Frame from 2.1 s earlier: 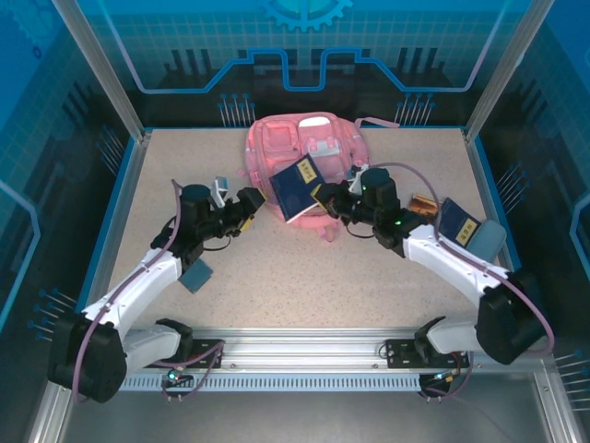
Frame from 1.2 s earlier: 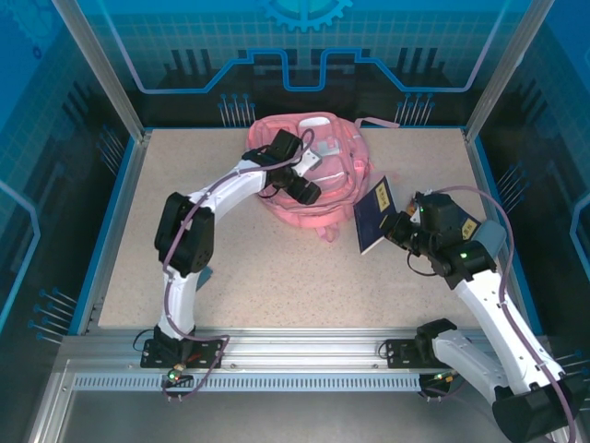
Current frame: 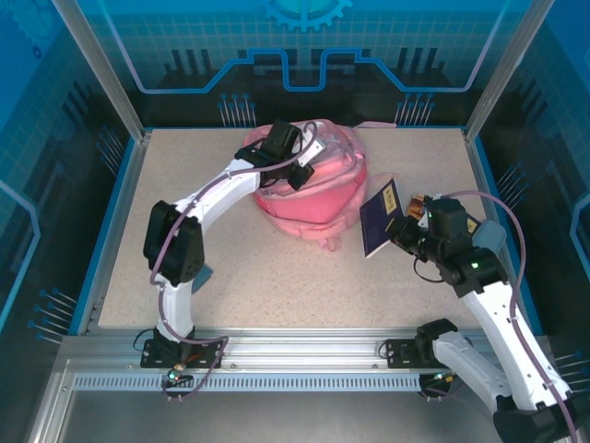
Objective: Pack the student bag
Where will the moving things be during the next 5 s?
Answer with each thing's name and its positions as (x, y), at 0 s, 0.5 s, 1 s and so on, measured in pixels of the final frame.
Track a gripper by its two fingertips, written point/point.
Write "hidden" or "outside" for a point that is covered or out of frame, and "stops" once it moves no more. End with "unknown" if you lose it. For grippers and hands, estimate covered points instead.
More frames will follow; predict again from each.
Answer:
pink backpack: (309, 178) (314, 187) (317, 195) (314, 200) (296, 200) (278, 201) (271, 200) stops
navy book with yellow label: (382, 218) (353, 215) (326, 202) (312, 193) hidden hidden hidden hidden hidden hidden hidden
navy book with yellow label: (452, 228) (452, 228) (452, 228) (452, 228) (452, 228) (452, 228) (452, 228) (450, 228) (448, 228) (416, 224) (375, 219)
orange paperback book: (423, 221) (423, 221) (423, 221) (423, 221) (423, 221) (423, 221) (423, 221) (423, 221) (423, 221) (401, 220) (374, 218)
robot's left gripper: (308, 171)/(309, 172) (313, 161)/(314, 161) (312, 157)/(313, 158) (313, 158)/(314, 158) (310, 163)/(311, 164) (277, 180)/(279, 181) (247, 207)/(277, 206) (241, 217)/(271, 215) (239, 219)/(269, 216) (239, 219)/(269, 216) (259, 223)/(284, 216)
robot's right gripper: (391, 226)/(393, 228) (365, 221)/(367, 223) (337, 202)/(338, 204) (316, 191)/(318, 194) (317, 200)/(328, 212) (361, 226)/(380, 235) (402, 213)/(424, 218) (416, 229)/(434, 229) (423, 237)/(432, 236) (406, 231)/(407, 231) (367, 219)/(368, 219)

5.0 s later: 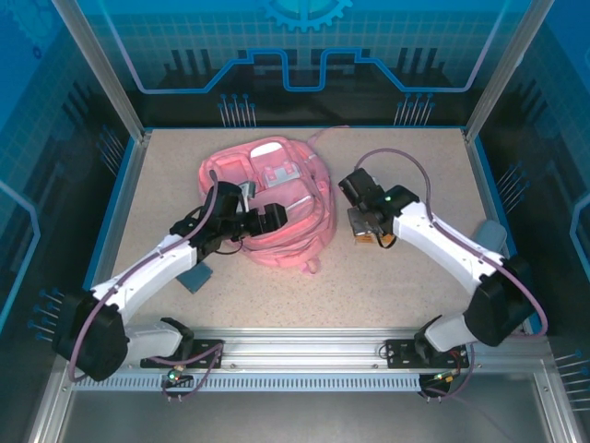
navy book with yellow label: (375, 219) (344, 218) (312, 218) (291, 213) (284, 195) (282, 179) (284, 175) (296, 192) (348, 201) (356, 204) (365, 207)
robot's left gripper: (258, 223)/(284, 216) (276, 215)/(295, 197) (277, 213)/(289, 197) (280, 208)/(281, 206) (260, 187)/(262, 185) (260, 167)/(260, 165) (261, 168)/(261, 166) (255, 200)/(263, 181) (250, 218)/(280, 219) (273, 221)/(291, 230) (277, 223)/(288, 232)
robot's right gripper: (368, 219)/(369, 219) (327, 231)/(328, 230) (305, 246)/(306, 245) (298, 244)/(312, 231) (315, 210)/(336, 215) (306, 191)/(312, 208) (301, 186)/(302, 195) (312, 200)/(313, 201) (360, 209)/(362, 210) (371, 211)/(373, 212) (370, 215)/(372, 216)

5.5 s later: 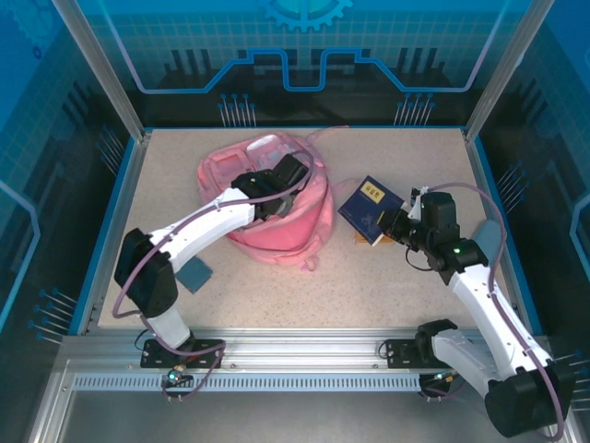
pink backpack: (271, 197) (276, 199) (281, 202) (283, 203) (284, 203) (278, 202) (252, 202) stops
navy book with yellow label: (374, 210) (329, 213) (299, 201) hidden hidden hidden hidden hidden hidden hidden hidden
orange paperback book: (374, 218) (374, 218) (374, 218) (374, 218) (374, 218) (374, 218) (374, 218) (369, 229) (364, 241) (361, 247) (361, 247)
robot's left gripper: (273, 192)/(274, 193) (275, 170)/(277, 170) (282, 169)/(283, 170) (283, 169)/(285, 169) (283, 169)/(284, 169) (274, 176)/(276, 177) (251, 212)/(271, 214) (250, 216)/(278, 215) (264, 221)/(291, 220) (313, 239)/(335, 238) (334, 250)/(349, 250)
robot's right gripper: (382, 218)/(384, 220) (353, 220)/(354, 221) (307, 207)/(309, 209) (289, 196)/(291, 198) (272, 195)/(282, 206) (307, 218)/(319, 227) (358, 221)/(377, 228) (353, 222)/(372, 226) (342, 249)/(361, 254) (371, 238)/(390, 246) (374, 248)/(390, 254)

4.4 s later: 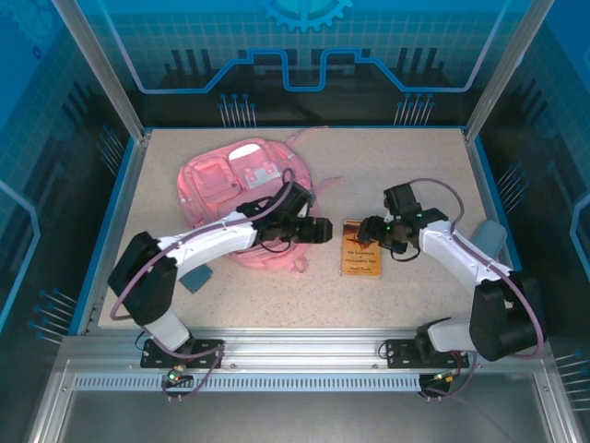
orange paperback book: (361, 247) (361, 247) (361, 247) (361, 245) (360, 236) (350, 217) (338, 207) (324, 203) (287, 193) (278, 179) (277, 178)
robot's left gripper: (304, 233)/(327, 233) (333, 247)/(349, 247) (336, 252)/(349, 254) (339, 252)/(349, 254) (325, 234)/(347, 234) (314, 228)/(334, 219) (321, 211)/(332, 203) (317, 206)/(320, 204) (271, 200)/(273, 197) (269, 185)/(271, 181) (269, 183)/(270, 180)
robot's right gripper: (363, 235)/(383, 243) (374, 247)/(391, 254) (371, 250)/(382, 254) (374, 248)/(375, 248) (379, 235)/(380, 235) (365, 218)/(365, 218) (358, 211)/(358, 211) (355, 212)/(364, 219) (324, 212)/(334, 228) (297, 197)/(299, 216) (293, 192)/(292, 202)

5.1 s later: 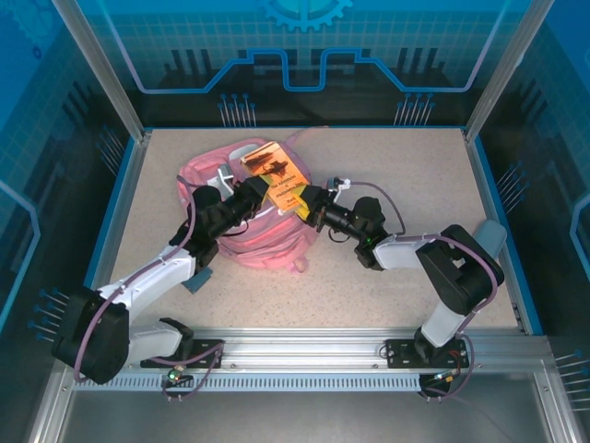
pink backpack: (252, 202) (252, 202) (252, 202) (252, 202) (252, 202) (254, 203) (261, 207) (267, 209) stops
orange paperback book: (277, 178) (306, 187) (334, 197) (358, 205) (360, 208) (361, 208) (342, 212) (300, 220) (285, 198) hidden hidden
robot's left gripper: (269, 184)/(270, 180) (262, 203)/(275, 185) (244, 215)/(275, 211) (253, 225)/(274, 235) (256, 225)/(267, 232) (259, 219)/(261, 220) (252, 184)/(254, 184) (264, 183)/(265, 183) stops
robot's right gripper: (293, 192)/(292, 200) (308, 200)/(309, 204) (355, 212)/(358, 215) (367, 214)/(371, 217) (369, 216)/(372, 219) (372, 217)/(375, 219) (362, 217)/(365, 220) (315, 227)/(318, 230) (290, 207)/(293, 210) (270, 196)/(274, 200) (272, 200)/(284, 214)

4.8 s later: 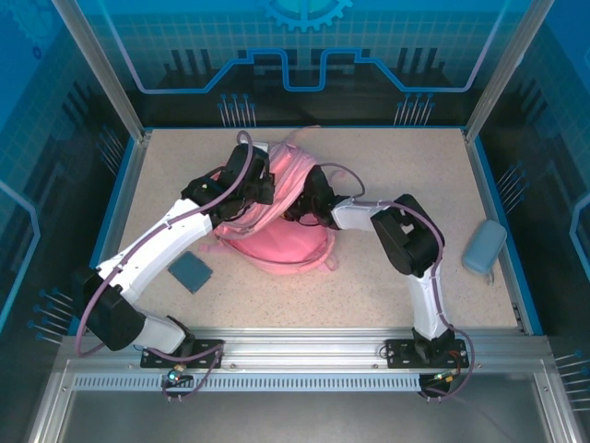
pink backpack: (269, 209) (268, 209) (264, 209) (264, 210) (272, 209) (301, 202) stops
robot's left gripper: (263, 180)/(264, 181) (263, 185)/(265, 186) (251, 215)/(276, 213) (224, 233)/(245, 218) (248, 233)/(262, 222) (278, 224)/(294, 214) (238, 242)/(264, 237) (243, 256)/(256, 255) (251, 246)/(262, 246) (247, 242)/(262, 244) (257, 237)/(266, 239)
robot's right gripper: (262, 196)/(272, 207) (299, 213)/(313, 225) (340, 226)/(361, 236) (307, 191)/(330, 196) (306, 210)/(325, 213) (338, 200)/(356, 204) (339, 187)/(363, 193) (338, 208)/(361, 215) (340, 232)/(363, 241) (339, 244)/(361, 253) (338, 245)/(359, 254)

